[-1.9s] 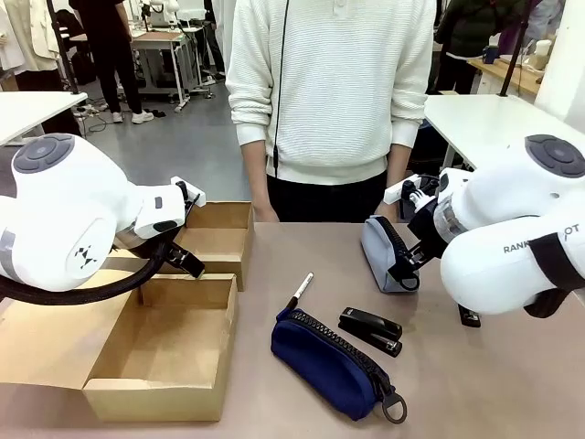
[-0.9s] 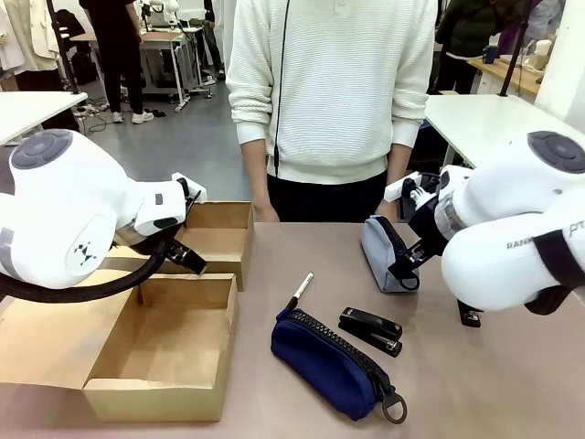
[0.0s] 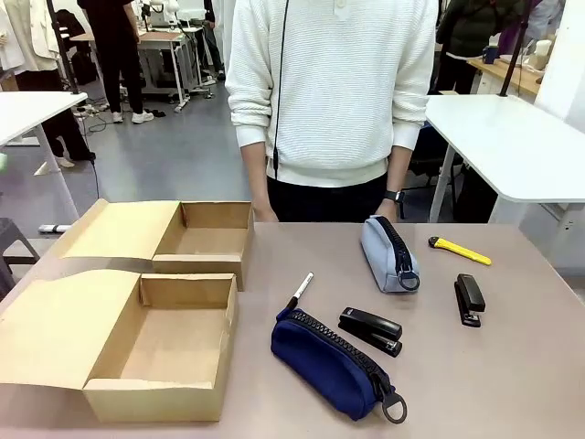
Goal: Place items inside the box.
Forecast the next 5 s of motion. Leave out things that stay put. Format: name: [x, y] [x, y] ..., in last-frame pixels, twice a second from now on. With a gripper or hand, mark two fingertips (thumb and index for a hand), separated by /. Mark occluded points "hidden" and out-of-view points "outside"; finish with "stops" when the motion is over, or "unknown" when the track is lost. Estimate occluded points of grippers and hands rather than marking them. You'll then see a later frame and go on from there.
black stapler: [469, 300] [469, 300] [469, 300] [469, 300] [459, 286] [410, 218] [341, 178] [242, 199] [201, 232] [196, 239] [197, 240]
hand on the left: [278, 230]/[270, 243] [279, 230]/[271, 243] [279, 230]/[271, 243] [276, 230]/[268, 243] [280, 224]/[273, 238] [311, 192]/[309, 213] [328, 170]/[319, 199] [253, 204]/[233, 218] [211, 238]/[189, 245] [237, 230]/[220, 238] [240, 222]/[232, 236]
hand on the right: [374, 227]/[382, 241] [375, 227]/[383, 241] [375, 227]/[383, 241] [387, 217]/[396, 224] [442, 264]/[470, 275] [396, 207]/[422, 216] [335, 164]/[350, 182] [319, 169]/[319, 189] [359, 214]/[365, 229] [358, 226]/[366, 240] [349, 226]/[356, 240]
robot's right gripper: outside outside outside outside outside outside outside [524, 268]/[502, 262] [452, 283]/[422, 294] [436, 292]/[402, 317] [408, 315]/[379, 339]

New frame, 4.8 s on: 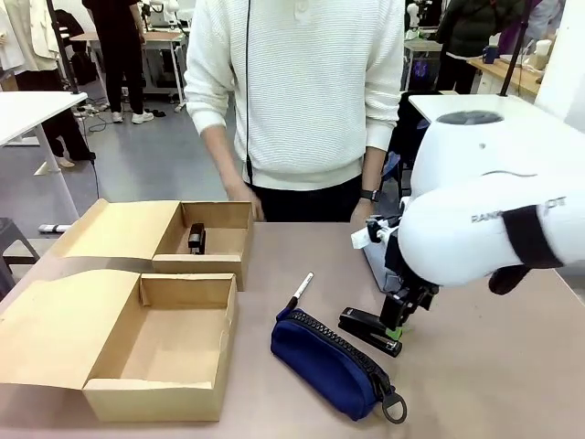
black stapler: [370, 331] [370, 331] [370, 331] [371, 331] [390, 330] [434, 330] [467, 327] [457, 313] [437, 303] [378, 306] [320, 309]
white marker with black cap: [300, 291] [300, 291] [300, 291] [300, 291] [300, 291] [300, 291] [300, 285] [301, 256] [294, 233] [253, 235] [213, 238]
hand on the left: [261, 219]/[249, 229] [236, 224]/[228, 237] [234, 225]/[225, 238] [237, 225]/[228, 238] [251, 226]/[243, 242] [283, 232]/[278, 255] [309, 237]/[306, 263] [307, 235]/[302, 252] [299, 232]/[291, 242] [260, 228]/[246, 239] [222, 225]/[201, 236]
hand on the right: [350, 227]/[357, 241] [351, 226]/[358, 240] [354, 226]/[361, 240] [356, 227]/[364, 241] [360, 227]/[368, 241] [368, 228]/[376, 242] [374, 229]/[382, 242] [374, 229]/[383, 242] [375, 229]/[383, 242] outside outside
robot's right gripper: [423, 308]/[391, 333] [394, 316]/[365, 339] [386, 327]/[362, 348] [381, 330]/[366, 343] [379, 332]/[368, 341] [390, 320]/[378, 329] [490, 331]/[469, 337] [517, 330]/[492, 331] [452, 309]/[429, 301] [480, 294]/[458, 281] [406, 301]/[384, 290]

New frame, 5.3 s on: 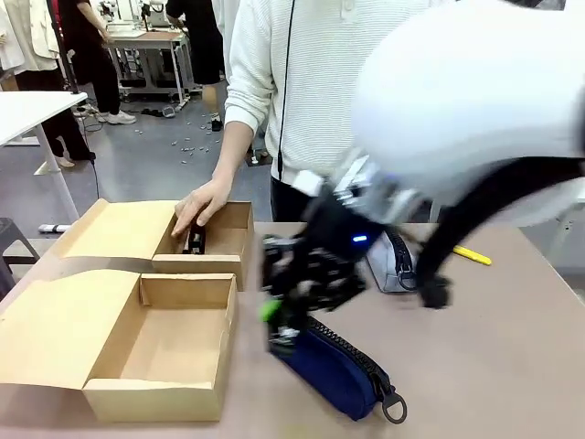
black stapler: [284, 311] [239, 318] [194, 325] [164, 335] [155, 350] [157, 352] stops
hand on the left: [199, 223]/[175, 234] outside outside outside outside outside outside outside outside [327, 306]/[314, 324] [338, 324]/[318, 327]
robot's right gripper: [289, 322]/[264, 314] [245, 339]/[220, 336] [209, 331]/[185, 325] [165, 346]/[142, 342] [162, 357]/[140, 355] [178, 352]/[132, 347] [180, 350]/[129, 344] [180, 338]/[126, 330] [229, 317]/[163, 312] [264, 318]/[198, 310] [325, 255]/[266, 221]

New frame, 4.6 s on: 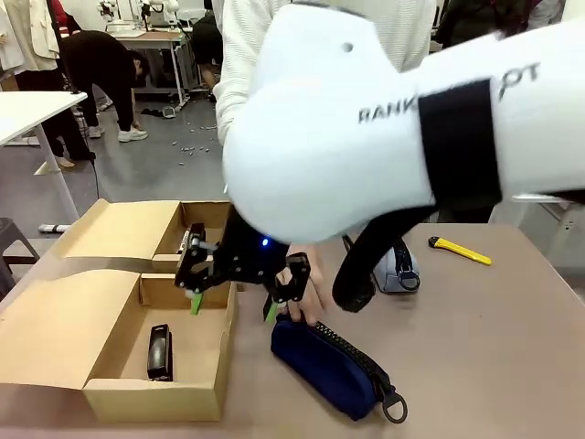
navy blue pencil case: [333, 364] [333, 353] [310, 257] [233, 191] [221, 229] [222, 237] stops
hand on the left: [327, 306]/[314, 324] [341, 328]/[320, 328] [305, 238]/[289, 240] [227, 167]/[216, 181] [224, 213]/[213, 225] [238, 225]/[222, 233] [251, 199]/[233, 208] [251, 218]/[239, 229] [245, 224]/[235, 236] [240, 225]/[231, 238] [245, 225]/[236, 238]
hand on the right: outside [376, 225]/[384, 239] [375, 229]/[383, 243] [377, 234]/[385, 247] [378, 234]/[386, 247] [372, 232]/[380, 246] [363, 230]/[371, 243] [351, 228]/[360, 242] [350, 227]/[358, 241] [354, 225]/[363, 238] [372, 214]/[383, 225]
robot's right gripper: [262, 317]/[196, 308] [369, 241]/[313, 196] outside outside outside outside outside outside [491, 279]/[458, 246] [520, 277]/[471, 258] [481, 256]/[437, 248]

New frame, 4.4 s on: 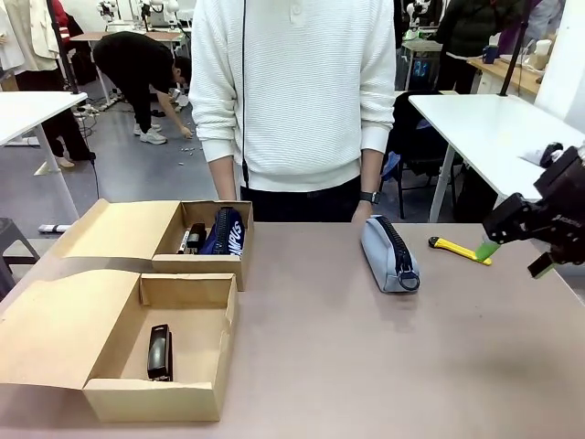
yellow utility knife: [460, 251] [460, 251] [460, 251] [461, 250] [462, 249] [410, 201] [310, 188] [233, 216] [185, 235] [181, 240] [178, 243]
hand on the left: [239, 225]/[229, 238] [244, 225]/[235, 238] [249, 225]/[241, 238] [257, 225]/[248, 238] [264, 226]/[254, 238] [293, 210]/[287, 220] [316, 186]/[308, 194] [239, 210]/[234, 218] [207, 214]/[205, 225] [244, 189]/[244, 206] [269, 180]/[268, 200]
hand on the right: [351, 227]/[359, 241] [368, 216]/[379, 228] [386, 205]/[398, 215] [420, 223]/[439, 230] [458, 249]/[484, 253] [401, 203]/[421, 209] [319, 166]/[321, 188] [348, 201]/[354, 218] [366, 222]/[374, 236] outside outside
robot's right gripper: [526, 274]/[476, 255] [500, 267]/[453, 255] [452, 240]/[409, 237] [459, 230]/[417, 226] outside/[556, 257] [578, 282]/[544, 264] [562, 276]/[528, 260] [455, 231]/[416, 230] [422, 232]/[383, 237] [409, 244]/[373, 248] [405, 254]/[370, 259]

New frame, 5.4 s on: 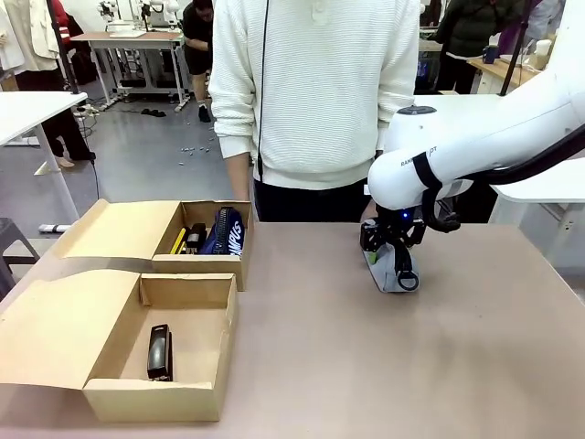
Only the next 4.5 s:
light blue pencil case: [389, 254] [388, 256] [408, 276] [428, 295] [445, 312] [395, 321] [331, 333] [363, 314] [443, 309] [439, 324]
cardboard box with hinged lid: [165, 240] [165, 240] [165, 240] [165, 240] [165, 240] [165, 240] [165, 234] [189, 225] [202, 234] [201, 240]
hand on the left: [253, 225]/[244, 238] [237, 225]/[229, 238] [240, 224]/[232, 237] [244, 224]/[235, 236] [246, 221]/[237, 234] [203, 193]/[196, 209] [163, 171]/[163, 190] [173, 144]/[174, 163] [236, 169]/[215, 180] [246, 190]/[230, 196]
hand on the right: [360, 226]/[368, 240] [355, 226]/[363, 240] [353, 224]/[361, 236] [351, 222]/[358, 232] [332, 202]/[337, 211] [205, 190]/[195, 212] [135, 215]/[122, 246] [166, 186]/[137, 233] [214, 198]/[199, 238] [230, 222]/[230, 244]
robot's right gripper: [390, 261]/[382, 261] [384, 261]/[381, 261] [384, 261]/[381, 261] [404, 264]/[401, 264] [431, 319]/[427, 318] [408, 317]/[404, 316] [302, 339]/[298, 338] [362, 305]/[358, 302] [418, 304]/[414, 302] [412, 325]/[408, 323]

